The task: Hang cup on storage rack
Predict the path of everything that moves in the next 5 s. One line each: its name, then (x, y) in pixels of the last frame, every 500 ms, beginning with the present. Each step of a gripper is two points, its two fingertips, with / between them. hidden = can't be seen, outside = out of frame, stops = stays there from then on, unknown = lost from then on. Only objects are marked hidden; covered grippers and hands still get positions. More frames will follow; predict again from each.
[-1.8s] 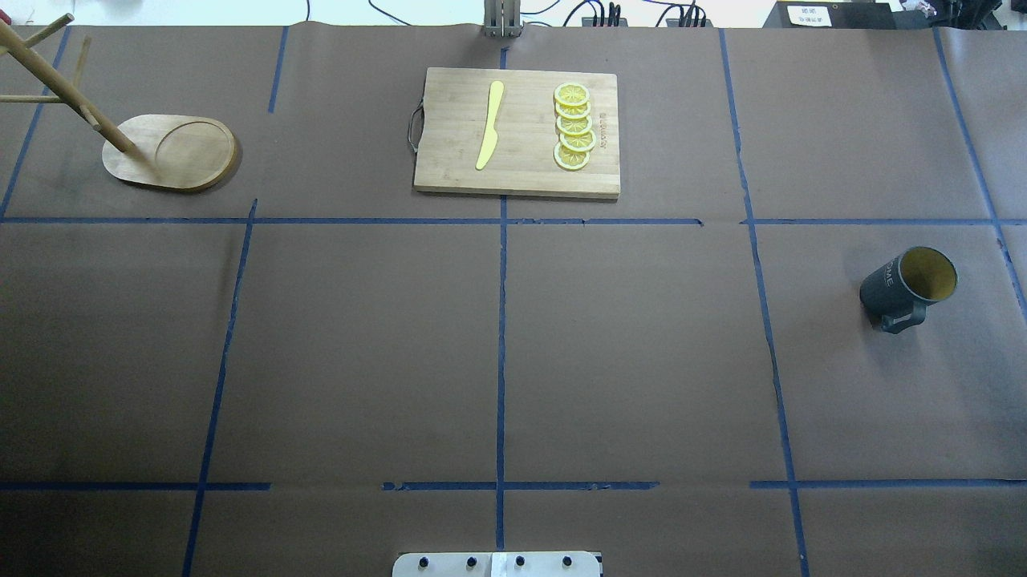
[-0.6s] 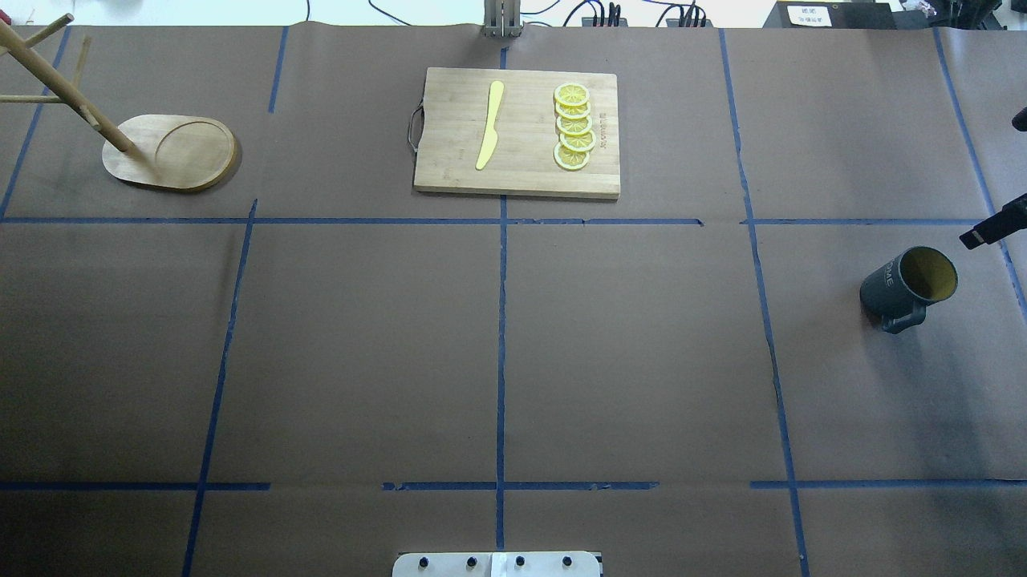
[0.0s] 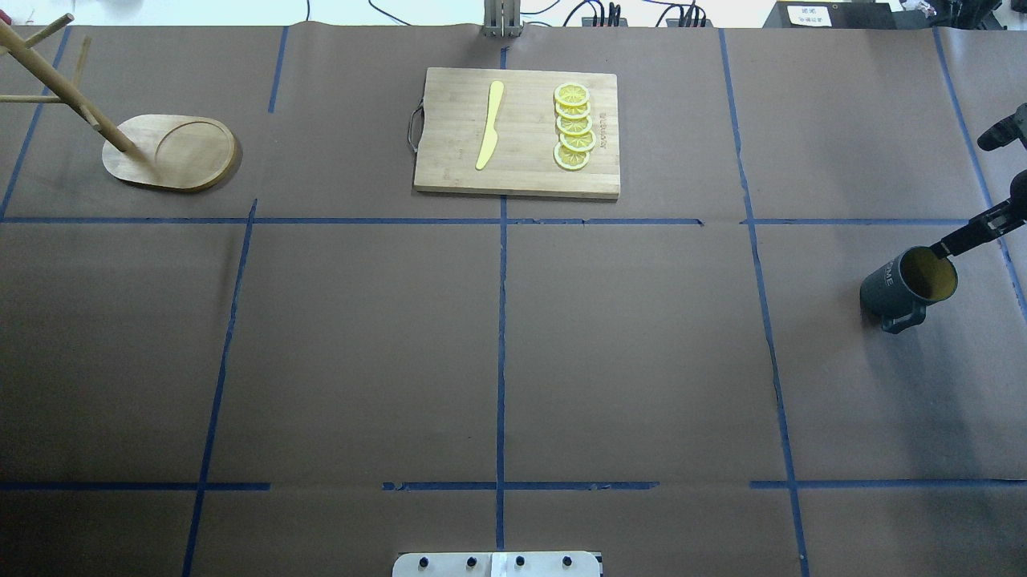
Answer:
dark teal cup: (908, 288) (908, 288) (908, 288) (907, 284) (879, 259) (829, 233) (727, 234) (625, 253) (531, 278) (485, 293) (487, 302)
robot's right gripper: (936, 253)/(981, 228) (924, 268)/(967, 244) (918, 279)/(943, 263) (925, 271)/(927, 269) (900, 252)/(902, 251) (854, 230)/(857, 230) (747, 234)/(750, 234) (655, 253)/(658, 253) (561, 284)/(564, 284) (511, 297)/(514, 298) (520, 307)/(523, 307)

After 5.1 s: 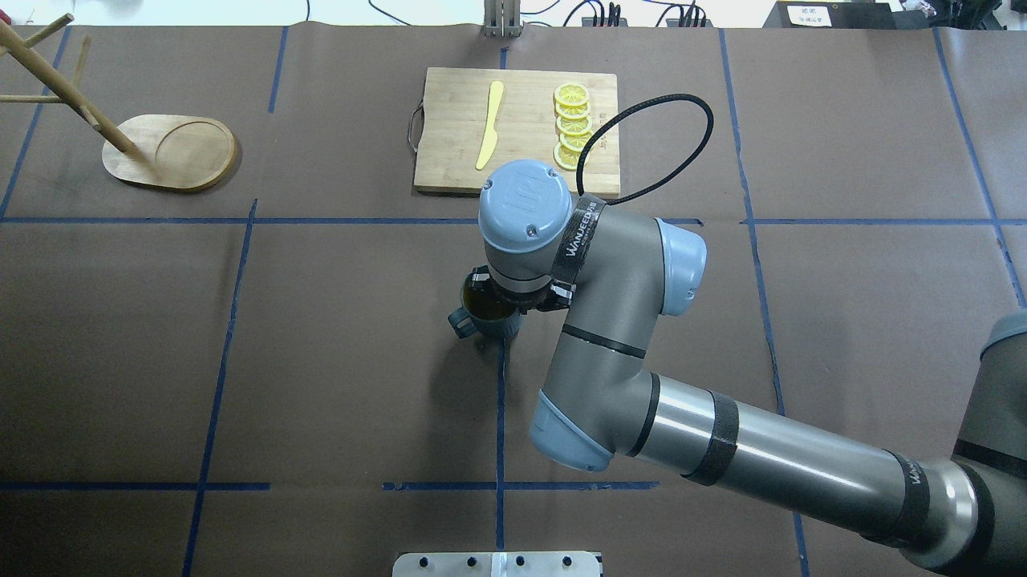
robot's left gripper: outside outside outside outside outside outside outside (37, 159)/(64, 212) (217, 202)/(248, 253) (345, 264)/(379, 313) (427, 302)/(457, 352)
robot's right gripper: (519, 307)/(523, 307) (494, 286)/(537, 294) (522, 239)/(590, 246) (611, 198)/(678, 197) (758, 181)/(820, 168) (934, 196)/(991, 173) outside outside stops

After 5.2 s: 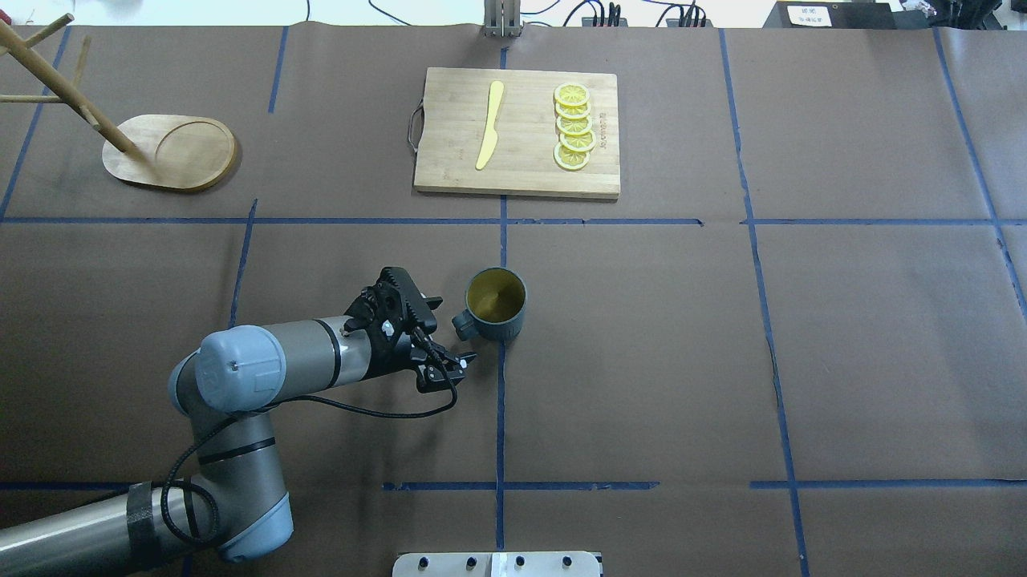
dark teal cup: (494, 305) (494, 305) (499, 304) (503, 297) (486, 265) (431, 187) (360, 98) (287, 40) (206, 8) (161, 8) (124, 17)
robot's left gripper: (438, 306)/(468, 356) (457, 305)/(485, 350) (470, 317)/(482, 335) (475, 319)/(483, 330) (469, 296)/(478, 302) (417, 222)/(427, 220) (364, 129)/(368, 118) (297, 44)/(294, 28) outside (164, 8)/outside (120, 20)/(107, 3)

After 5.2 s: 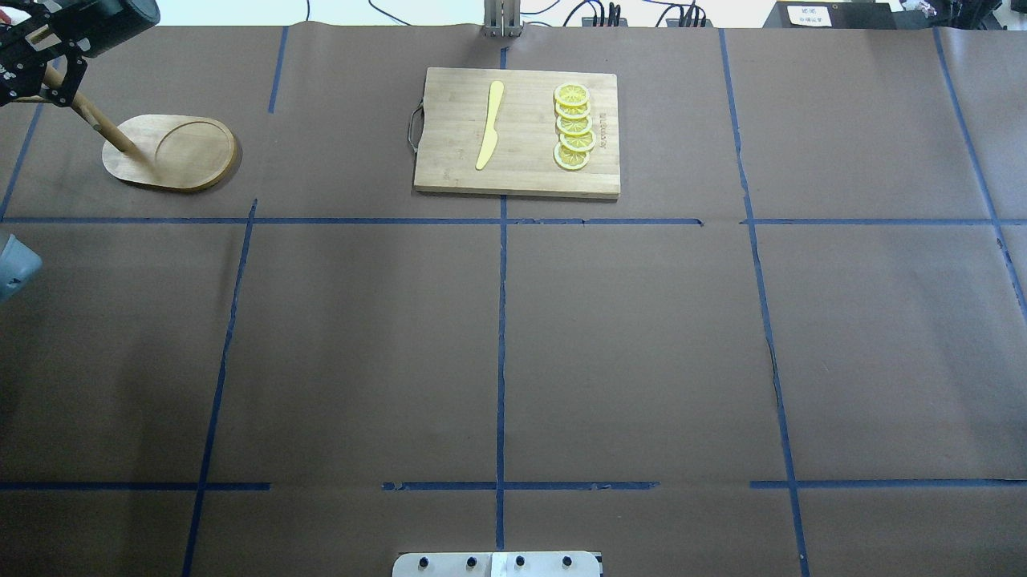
dark teal cup: (108, 21) (92, 30) (81, 38) stops
robot's left gripper: (102, 23)/(89, 6) (91, 36)/(78, 20) (80, 49)/(68, 33) (78, 54)/(65, 39) (76, 78)/(31, 24) (22, 118)/outside outside outside outside outside outside

